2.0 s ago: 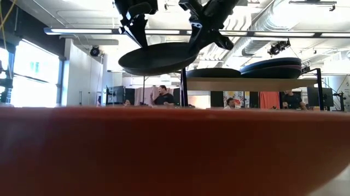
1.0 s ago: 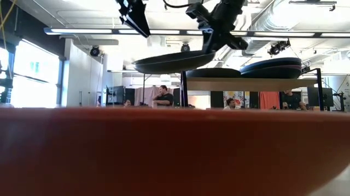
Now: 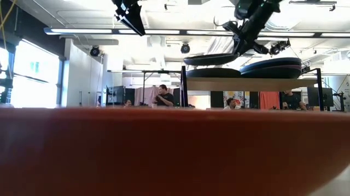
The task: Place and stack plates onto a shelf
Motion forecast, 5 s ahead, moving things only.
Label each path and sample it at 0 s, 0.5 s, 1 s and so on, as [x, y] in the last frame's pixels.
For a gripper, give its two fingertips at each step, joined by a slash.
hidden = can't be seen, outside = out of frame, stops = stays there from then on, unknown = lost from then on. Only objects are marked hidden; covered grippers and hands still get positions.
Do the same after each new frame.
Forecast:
dark green plate: [211, 59] [212, 63] [213, 66] [213, 68] stops
robot's left gripper: [143, 36]/[145, 35] [142, 37]/[144, 36] [142, 37]/[144, 36] [142, 37]/[144, 36] [141, 38]/[143, 37] [137, 36]/[138, 33] [136, 31]/[137, 27] [134, 26]/[137, 21] [129, 19]/[132, 13] [129, 30]/[132, 24] [129, 36]/[132, 30]
robot's right gripper: [231, 59]/[231, 59] [230, 67]/[230, 67] [229, 67]/[231, 68] [227, 61]/[231, 63] [225, 42]/[229, 45] [247, 28]/[249, 34] [316, 31]/[311, 40] outside outside outside outside

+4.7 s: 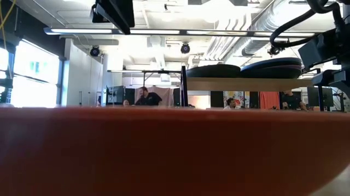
purple plate: hidden hidden hidden [348, 97] [347, 76] [343, 54] [315, 42] [259, 37] [226, 44] [214, 54] [214, 64]
robot's left gripper: [129, 35]/[132, 29] [129, 36]/[132, 30] [129, 36]/[132, 30] [129, 36]/[132, 30] [129, 36]/[132, 30] [130, 36]/[133, 31] [131, 39]/[134, 34] [140, 51]/[142, 48] [142, 60]/[143, 58] [141, 62]/[142, 61] [140, 63]/[141, 63]
robot's right gripper: outside outside outside outside outside outside [316, 25]/[316, 25] [257, 35]/[257, 35] [233, 40]/[233, 40] [237, 48]/[237, 48] [239, 61]/[239, 61]

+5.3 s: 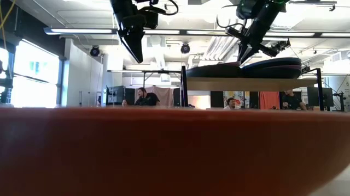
orange plate: [164, 155] [164, 155] [164, 155] [164, 155] [164, 155] [164, 155] [164, 155] [163, 155] [163, 156] [174, 142] [173, 97]
robot's left gripper: [140, 63]/[141, 63] [140, 63]/[141, 62] [138, 62]/[139, 60] [133, 51]/[135, 47] [148, 46]/[151, 38] [155, 89]/[160, 83] [152, 121]/[157, 118] [153, 129]/[157, 127] [154, 134]/[157, 132] [158, 131]/[158, 131] [161, 92]/[161, 92]
robot's right gripper: [237, 65]/[237, 65] [235, 64]/[238, 66] [236, 47]/[241, 51] [240, 22]/[244, 27] [242, 22]/[245, 27] [245, 19]/[249, 25] [246, 16]/[249, 23] [246, 16]/[249, 23] [246, 16]/[248, 23] [246, 16]/[248, 23] [245, 26]/[248, 31]

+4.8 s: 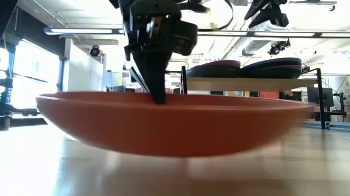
orange plate: [174, 123] [173, 58] [159, 49] [145, 43] [135, 50] [143, 53] [154, 49] [163, 45] [167, 39] [171, 36] [186, 38]
robot's left gripper: [162, 109]/[162, 109] [160, 65]/[160, 65] [146, 41]/[146, 41] [141, 41]/[141, 41] [130, 46]/[130, 46] [135, 47]/[135, 47] [145, 44]/[145, 44] [150, 40]/[150, 40] [153, 38]/[153, 38] [155, 36]/[157, 34] [160, 17]/[162, 15]
robot's right gripper: [245, 20]/[248, 26] [239, 40]/[244, 43] [229, 56]/[235, 59] [226, 65]/[232, 67] [223, 66]/[229, 69] [209, 42]/[214, 46] [195, 30]/[200, 35] [191, 34]/[196, 39] [194, 38]/[195, 38] [196, 40]/[196, 40] [205, 42]/[205, 42]

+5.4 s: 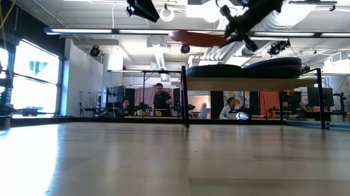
orange plate: [198, 39] [203, 48] [208, 57] [212, 64] [213, 62] [213, 65] stops
robot's left gripper: [157, 22]/[159, 20] [157, 22]/[158, 20] [157, 22]/[158, 20] [156, 22]/[158, 20] [156, 23]/[158, 20] [156, 23]/[158, 20] [154, 24]/[156, 22] [143, 32]/[145, 30] [128, 32]/[130, 28] [120, 23]/[121, 19] [108, 52]/[107, 48]
robot's right gripper: [217, 46]/[217, 46] [233, 60]/[233, 60] [233, 63]/[233, 63] [232, 64]/[232, 64] [228, 60]/[233, 64] [232, 53]/[238, 57] [230, 52]/[236, 56] [229, 39]/[234, 44] [253, 11]/[255, 16] [260, 27]/[259, 34] [265, 40]/[262, 48]

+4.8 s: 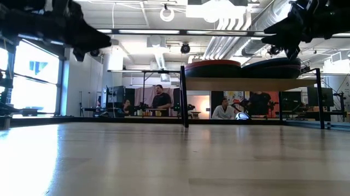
dark green plate: [213, 70] [213, 70] [213, 70] [213, 70] [213, 70] [213, 70] [214, 70] [213, 70] [206, 71] [200, 71] [195, 71]
orange plate: [213, 66] [213, 66] [213, 66] [213, 66] [213, 66] [213, 66] [214, 66] [212, 66] [205, 66] [199, 66] [194, 66]
wooden shelf with black frame: [252, 90] [252, 90] [252, 90] [252, 90] [252, 90] [252, 90] [252, 90] [250, 90] [243, 90] [236, 90] [231, 90]
stack of blue and pink plates: [271, 68] [271, 68] [271, 68] [271, 68] [271, 68] [271, 68] [270, 69] [267, 70] [260, 71] [254, 70] [249, 70]
robot's left gripper: [113, 41]/[112, 37] [103, 66]/[102, 62] [101, 71]/[101, 66] [93, 91]/[93, 87] [94, 89]/[93, 86] [96, 67]/[95, 63] [94, 48]/[93, 43] [94, 51]/[93, 46] stops
robot's right gripper: [264, 33]/[262, 40] [265, 50]/[261, 58] [266, 58]/[263, 65] [269, 72]/[267, 79] [269, 71]/[267, 78] [274, 42]/[270, 50] [273, 44]/[269, 52] [319, 59]/[323, 65] [299, 58]/[304, 63] [296, 61]/[302, 64] [282, 73]/[288, 74]

